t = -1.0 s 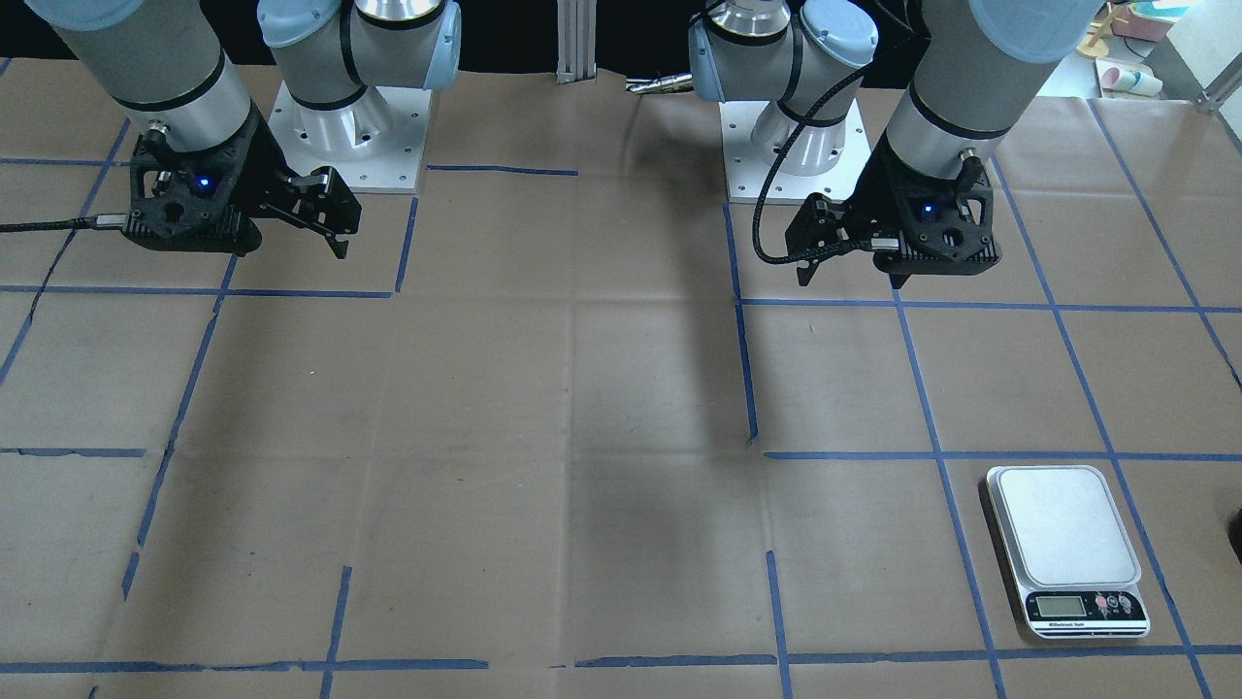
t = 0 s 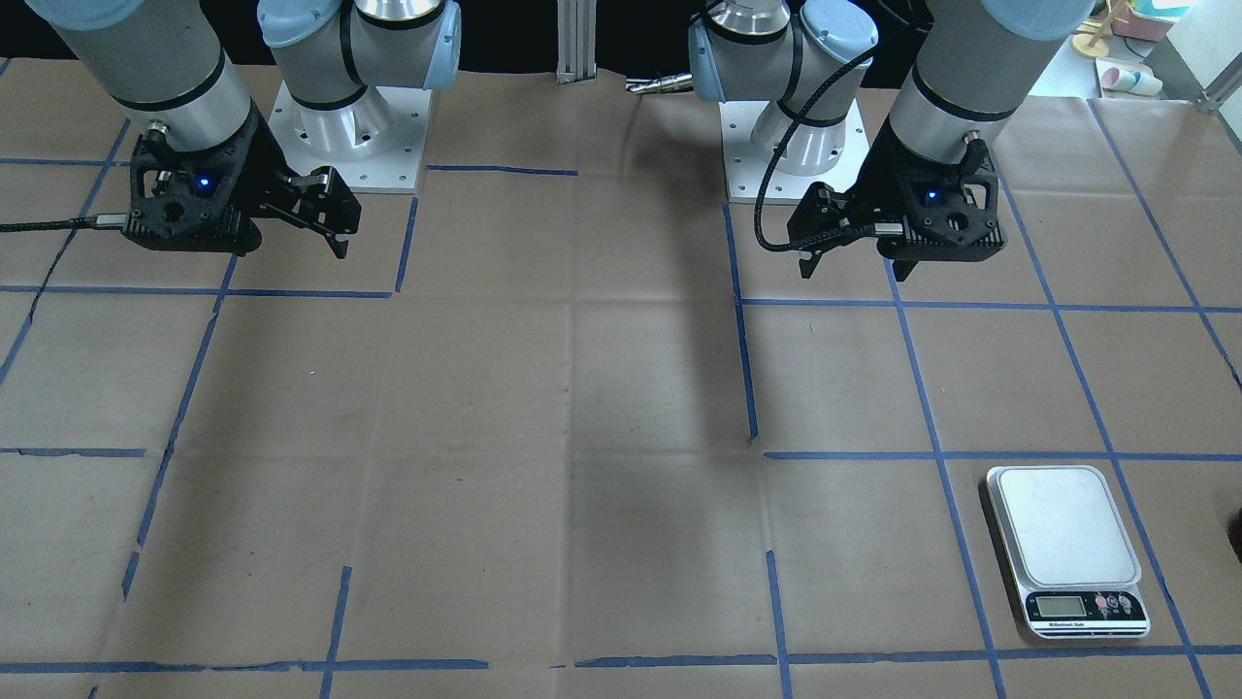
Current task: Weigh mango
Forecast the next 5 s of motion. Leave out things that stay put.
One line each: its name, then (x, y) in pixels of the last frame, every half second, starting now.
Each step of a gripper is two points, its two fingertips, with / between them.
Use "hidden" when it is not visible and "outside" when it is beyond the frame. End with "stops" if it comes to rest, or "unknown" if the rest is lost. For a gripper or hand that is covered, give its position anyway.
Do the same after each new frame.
red and yellow mango: hidden hidden hidden hidden hidden hidden hidden hidden hidden (1240, 513) (1205, 514)
robot's left gripper: (891, 277)/(806, 274) (896, 279)/(812, 276) (898, 281)/(814, 278) (959, 312)/(873, 307) (1120, 374)/(1040, 369) outside/(1186, 458) outside outside outside/(1240, 546) outside/(1238, 527) (1180, 508)/(1136, 504)

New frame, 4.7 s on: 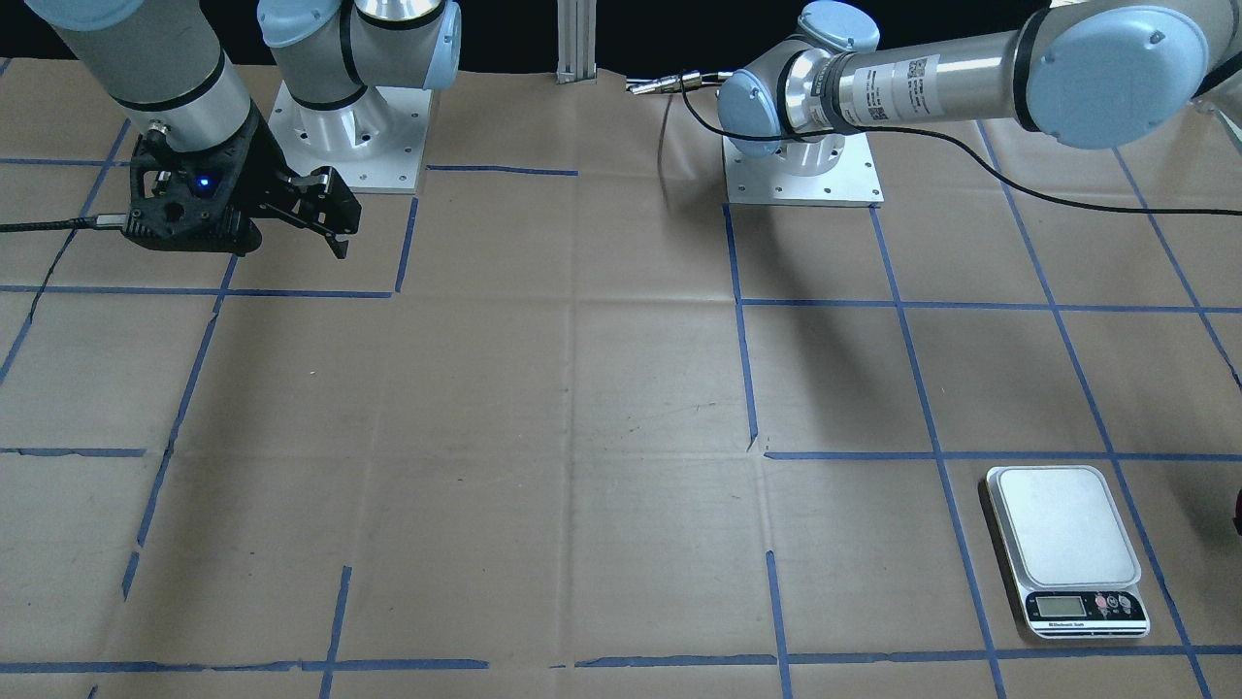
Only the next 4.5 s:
red and yellow mango: (1240, 513) (1177, 515) (1114, 517) (1085, 520) stops
robot's left gripper: (1239, 512)/(1197, 509) (1130, 512)/(1086, 507) (1090, 513)/(1046, 508) (1099, 523)/(1053, 518) (1123, 527)/(1054, 521) (1160, 485)/(1083, 485) (1026, 390)/(938, 395) (867, 335)/(774, 331) (857, 293)/(766, 288) (876, 287)/(789, 286)

